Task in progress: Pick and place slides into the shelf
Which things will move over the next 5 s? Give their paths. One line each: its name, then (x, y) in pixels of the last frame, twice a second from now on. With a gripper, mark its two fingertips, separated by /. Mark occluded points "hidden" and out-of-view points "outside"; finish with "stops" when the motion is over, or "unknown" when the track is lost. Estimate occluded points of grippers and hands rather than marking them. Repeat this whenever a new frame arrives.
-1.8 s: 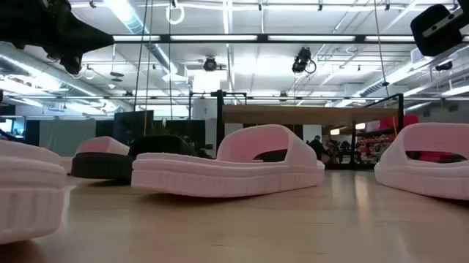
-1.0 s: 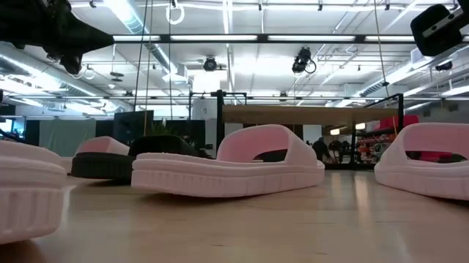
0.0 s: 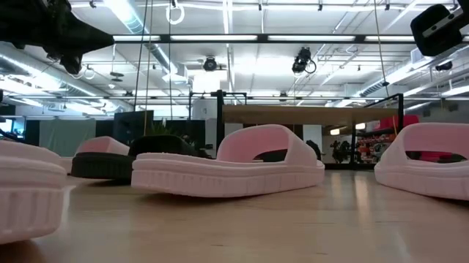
pink slide sandal: (95, 157) (95, 157) (95, 157) (95, 157) (95, 157) (95, 157) (95, 157) (95, 157) (95, 157) (96, 158) (96, 148)
robot's left gripper: (113, 40)/(112, 38) (113, 40)/(112, 38) (113, 40)/(112, 38) (113, 40)/(112, 38) (114, 32)/(113, 29) (117, 34)/(114, 30) (127, 16)/(126, 14) (137, 51)/(137, 50) (98, 116)/(93, 123) (107, 138)/(101, 147) (112, 142)/(110, 145)

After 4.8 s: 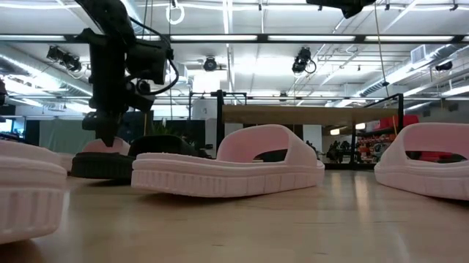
pink slide sandal: (96, 158) (96, 127) (125, 80) (210, 41) (238, 58) (236, 72) (235, 85) (236, 92) (236, 97) stops
wooden shelf with black frame: (309, 129) (309, 129) (309, 129) (309, 129) (307, 129) (301, 129) (295, 129) stops
robot's left gripper: (114, 140)/(111, 147) (99, 144)/(99, 144) (152, 67)/(152, 67) (221, 13)/(221, 13) (251, 71)/(251, 72) (252, 63)/(252, 63) (235, 86)/(236, 86) (235, 83)/(242, 85) (236, 77)/(245, 79) (242, 79)/(245, 81) (238, 88)/(238, 93)
robot's right gripper: outside outside outside outside outside (305, 2)/(304, 3) (304, 9)/(304, 11) stops

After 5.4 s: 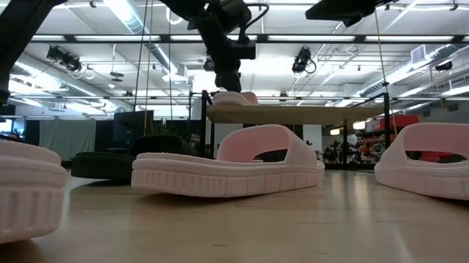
robot's left gripper: (240, 91)/(240, 98) (232, 94)/(233, 99) (234, 96)/(235, 100) (235, 98)/(235, 98) (233, 90)/(233, 90) (219, 94)/(220, 95) (221, 85)/(224, 93) (236, 52)/(240, 65) (172, 8)/(175, 12) outside outside
robot's right gripper: (306, 13)/(305, 15) (306, 14)/(306, 16) (306, 14)/(306, 16) (306, 15)/(306, 17) (306, 16)/(306, 17) (306, 16)/(306, 17) (306, 16)/(306, 17) (306, 14)/(306, 15) outside/(301, 1) (272, 13)/(267, 20) (391, 39)/(376, 64)

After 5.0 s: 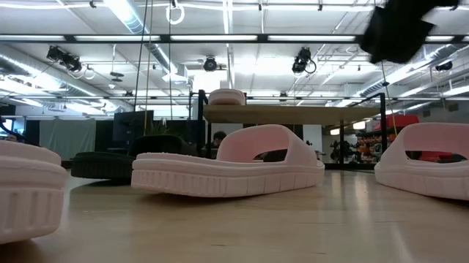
pink slide sandal: (435, 164) (435, 164) (437, 163) (437, 163) (437, 163) (429, 161) (425, 156) (358, 48) (278, 49) (276, 83) (268, 93)
robot's right gripper: (391, 39)/(376, 64) (425, 116)/(406, 116) (419, 149)/(402, 141) (407, 126)/(393, 120) (409, 127)/(398, 121) (396, 135)/(389, 127) (389, 134)/(389, 133) (314, 32)/(314, 32) (276, 32)/(276, 32) (273, 65)/(273, 65) (261, 78)/(261, 78)

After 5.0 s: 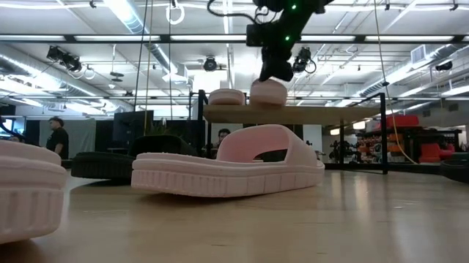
pink slide sandal: (268, 93) (263, 96) (262, 98) (263, 99) (259, 99) stops
robot's left gripper: outside outside outside outside outside outside outside outside (153, 31)/(152, 28) (235, 116)/(231, 123) (262, 129)/(257, 143)
robot's right gripper: (261, 78)/(261, 78) (255, 90)/(255, 90) (256, 88)/(256, 88) (256, 89)/(256, 89) (252, 88)/(252, 86) (252, 87)/(252, 84) (261, 81)/(261, 77) (256, 15)/(258, 15) (286, 1)/(286, 2) outside outside

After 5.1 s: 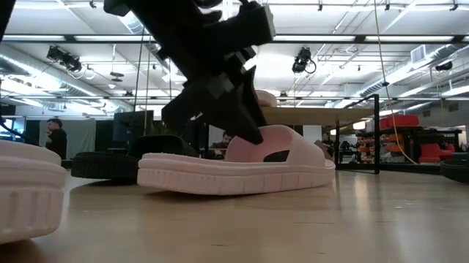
pink slide sandal: (239, 164) (241, 155) (244, 141) (280, 66) (284, 40) (298, 57) (303, 75) (297, 82) (294, 87) (295, 94) (295, 99)
robot's left gripper: (265, 127)/(261, 140) (267, 147)/(265, 154) (260, 136)/(261, 137) (288, 80)/(288, 80) (278, 36)/(278, 36) (289, 62)/(289, 62) (290, 81)/(291, 81) (285, 87)/(289, 86) (280, 90)/(287, 89) (282, 96)/(292, 95) (280, 100)/(291, 99)
robot's right gripper: outside outside outside outside outside outside outside/(394, 1) outside outside stops

